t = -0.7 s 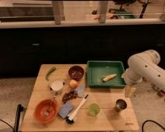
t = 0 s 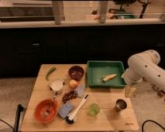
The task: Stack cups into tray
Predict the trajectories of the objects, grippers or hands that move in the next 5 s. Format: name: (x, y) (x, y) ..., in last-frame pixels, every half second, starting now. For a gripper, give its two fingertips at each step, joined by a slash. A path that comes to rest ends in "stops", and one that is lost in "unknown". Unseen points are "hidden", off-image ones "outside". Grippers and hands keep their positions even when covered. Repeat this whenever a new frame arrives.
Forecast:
robot's right gripper: (127, 96)/(122, 77) (127, 96)/(122, 77) (127, 97)/(120, 78) (126, 98)/(118, 80) (128, 101)/(118, 83) (130, 103)/(118, 85) (132, 105)/(118, 88) (134, 107)/(118, 91) (135, 110)/(118, 95) (135, 112)/(117, 98) (134, 113)/(116, 100)

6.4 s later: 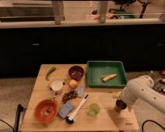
metal cup: (120, 106) (120, 106) (120, 107) (119, 105) (119, 103) (118, 101) (117, 100) (116, 100) (115, 101) (113, 101) (112, 102)
robot's right gripper: (130, 109)/(113, 97) (126, 110)/(115, 102) (120, 107)/(119, 106) (120, 107)/(119, 106) (121, 103)/(120, 103) (122, 104)/(114, 99) (117, 100)/(115, 99) (116, 101)/(110, 97) (116, 103)/(105, 96) (118, 104)/(101, 95) (117, 104)/(101, 95)

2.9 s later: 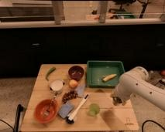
metal cup: (118, 100) (116, 100) (115, 101) (113, 101) (112, 102) (111, 102) (109, 102) (108, 103) (107, 103) stops
robot's right gripper: (118, 100)/(115, 98) (116, 100)/(111, 98) (115, 102)/(105, 97) (117, 104)/(103, 96) (117, 104)/(101, 95) (118, 105)/(101, 95) (117, 105)/(100, 97) (117, 106)/(100, 97) (117, 106)/(100, 98) (115, 105)/(99, 98) (108, 102)/(103, 100)

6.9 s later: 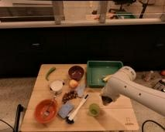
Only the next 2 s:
metal cup: (107, 99) (101, 101) (99, 103) (97, 104) (96, 105)
robot's right gripper: (107, 97)/(106, 97) (101, 98)/(100, 98) (99, 100)/(98, 100) (97, 102)/(96, 101) (96, 102)/(94, 102)

